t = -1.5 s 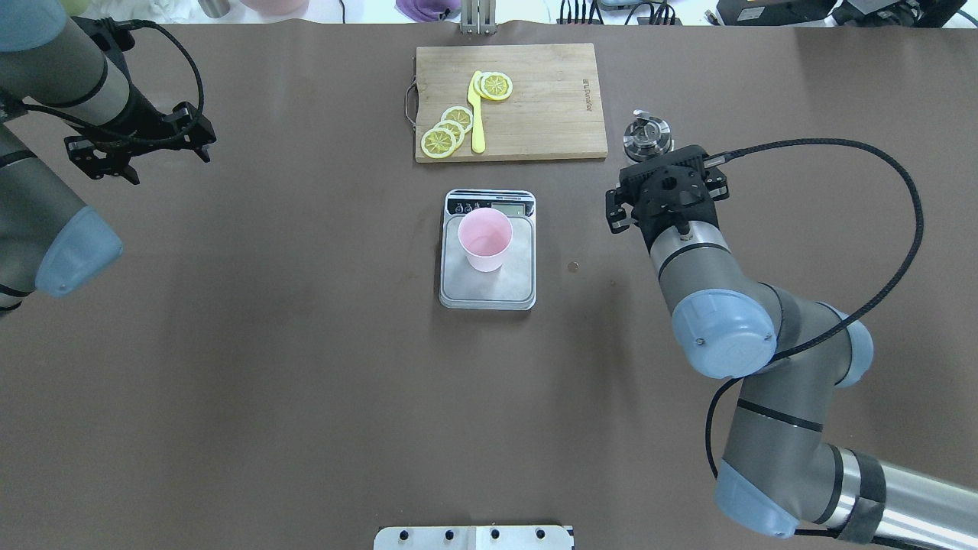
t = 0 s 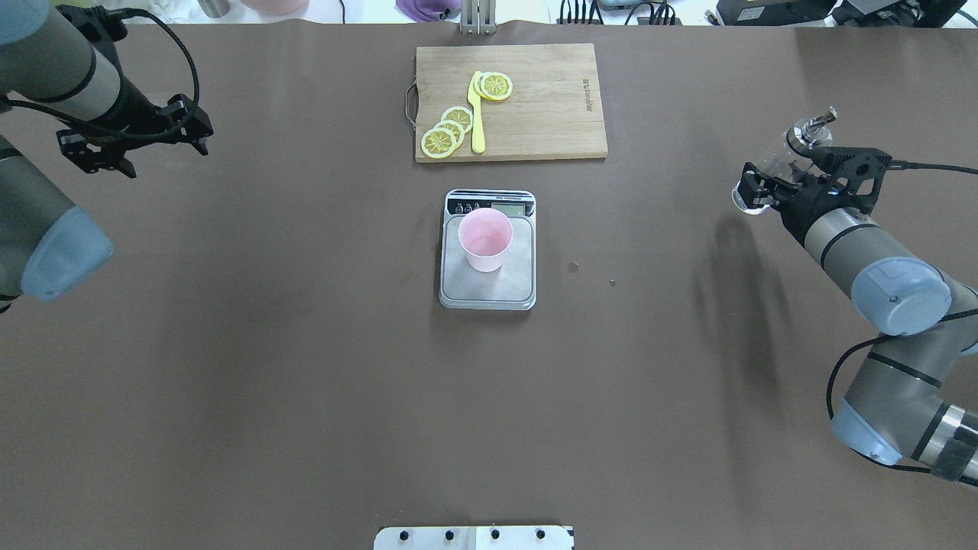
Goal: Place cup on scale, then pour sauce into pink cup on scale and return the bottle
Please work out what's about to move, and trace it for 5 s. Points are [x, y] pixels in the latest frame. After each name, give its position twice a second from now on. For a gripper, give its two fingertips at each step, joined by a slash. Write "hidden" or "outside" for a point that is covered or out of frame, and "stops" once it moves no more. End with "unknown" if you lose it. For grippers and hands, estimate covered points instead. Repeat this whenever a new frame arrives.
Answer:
clear glass sauce bottle with metal spout: [781, 165] [781, 177] [780, 185] [777, 189] [776, 193] stops
robot's left gripper: [134, 169]/[200, 150] [135, 168]/[202, 148] [134, 169]/[201, 149] [134, 169]/[201, 149] [132, 171]/[199, 151] [132, 170]/[198, 150] [131, 170]/[198, 150] [130, 170]/[197, 150] [131, 169]/[198, 149] [138, 164]/[205, 144] [108, 134]/[178, 121]
robot's right gripper: [747, 169]/[785, 169] [749, 182]/[787, 181] [750, 187]/[789, 183] [746, 195]/[784, 190] [735, 196]/[782, 189] [741, 203]/[795, 195] [775, 218]/[831, 211] [808, 261]/[862, 251] [887, 229]/[943, 227] [934, 170]/outside outside

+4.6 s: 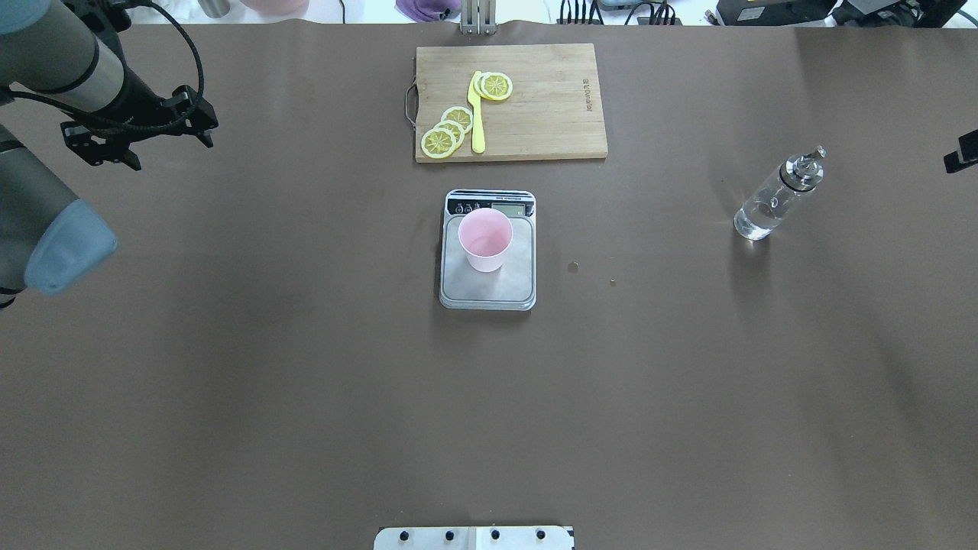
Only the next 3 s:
robot's left gripper: [139, 161]/[206, 142] [85, 123]/[155, 112] outside outside outside outside outside
robot's right gripper: [950, 168]/outside outside outside outside outside outside outside

